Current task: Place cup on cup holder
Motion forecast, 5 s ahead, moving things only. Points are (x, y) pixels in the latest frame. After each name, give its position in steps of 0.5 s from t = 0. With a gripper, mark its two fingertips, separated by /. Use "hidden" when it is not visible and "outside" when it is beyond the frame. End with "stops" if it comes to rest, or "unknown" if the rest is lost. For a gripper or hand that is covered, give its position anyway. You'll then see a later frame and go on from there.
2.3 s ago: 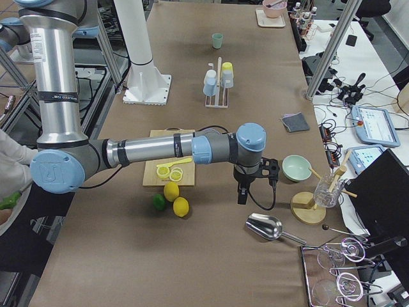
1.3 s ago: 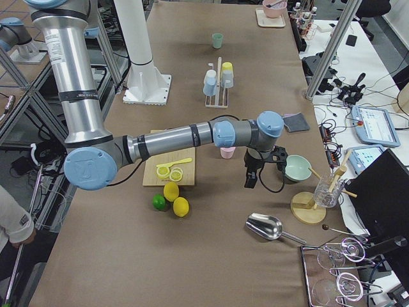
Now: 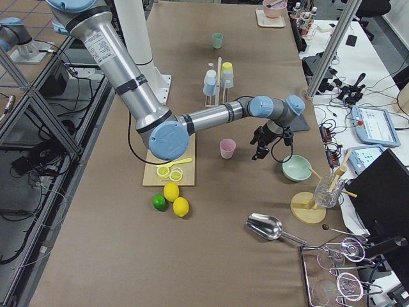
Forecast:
pink cup: (228, 148) (228, 148) (228, 148) (228, 148) (228, 148) (228, 148) (228, 148) (229, 149) (237, 145) (245, 134) (253, 123)
robot's left gripper: outside outside outside outside (247, 4)/(247, 12) (241, 16)/(240, 23) (235, 25)/(235, 32) (228, 30)/(228, 37) (225, 32)/(223, 39) (221, 33)/(220, 40) (219, 34)/(218, 42)
robot's right gripper: (251, 145)/(253, 159) (246, 146)/(247, 160) (240, 146)/(241, 160) (235, 144)/(234, 158) (232, 144)/(231, 158) (230, 145)/(229, 158) (227, 146)/(226, 159) (226, 148)/(225, 158) (236, 142)/(236, 154) (246, 134)/(247, 147) (254, 115)/(257, 128)

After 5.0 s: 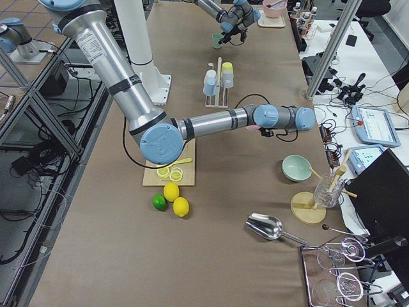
pink cup: (253, 123) (257, 106) (262, 92) (262, 84) (257, 81) (251, 79) (244, 75) (238, 72) (233, 71) (231, 77) (229, 84)
mint green cup: (217, 41) (215, 39) (217, 36) (226, 31) (242, 24) (257, 19) (264, 14) (270, 9) (270, 10) (252, 24) (233, 37)
robot's left gripper: (219, 34)/(218, 42) (213, 36)/(212, 42) (212, 36)/(212, 42) (224, 28)/(224, 33) (243, 21)/(244, 25) (258, 21)/(259, 24) (274, 15)/(276, 18) (284, 6)/(284, 5) (278, 6)/(275, 4) (261, 17)/(255, 15) (240, 37)/(233, 36)
robot's right gripper: (254, 115)/(257, 128) (258, 93)/(261, 105) (261, 82)/(268, 90) (259, 82)/(270, 84) (251, 81)/(263, 80) (244, 76)/(256, 73) (236, 69)/(248, 66) (229, 69)/(241, 66) (226, 69)/(237, 66) (224, 72)/(239, 67) (235, 69)/(250, 66)

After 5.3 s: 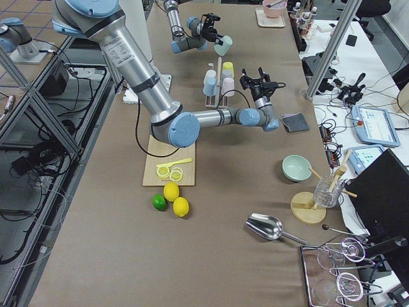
mint green cup: (223, 45) (219, 49) (215, 53) (212, 58) (212, 62) (212, 66) stops
robot's left gripper: (230, 45)/(223, 44) (220, 52)/(213, 52) (218, 56)/(211, 56) (219, 56)/(212, 56) (220, 57)/(213, 58) (223, 53)/(214, 55) (226, 49)/(217, 51) (245, 37)/(237, 43) (265, 22)/(262, 30) (276, 8)/(275, 17) (266, 5)/(265, 13)
robot's right gripper: (244, 69)/(259, 68) (262, 69)/(270, 77) (276, 75)/(273, 88) (272, 92)/(267, 108) (255, 109)/(253, 126) (232, 127)/(235, 145) (225, 148)/(231, 166) (232, 173)/(238, 193) (242, 188)/(241, 209) (247, 185)/(242, 206) (247, 181)/(242, 202)

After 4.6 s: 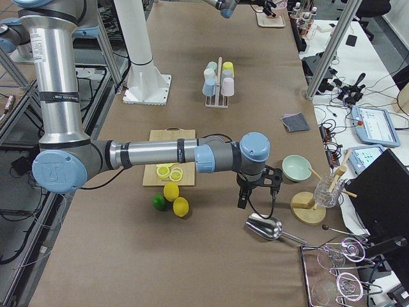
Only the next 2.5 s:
robot's left gripper: (275, 7)/(274, 15) (264, 4)/(263, 13) (249, 0)/(247, 8) outside/(238, 4) outside/(234, 6) outside/(231, 6)

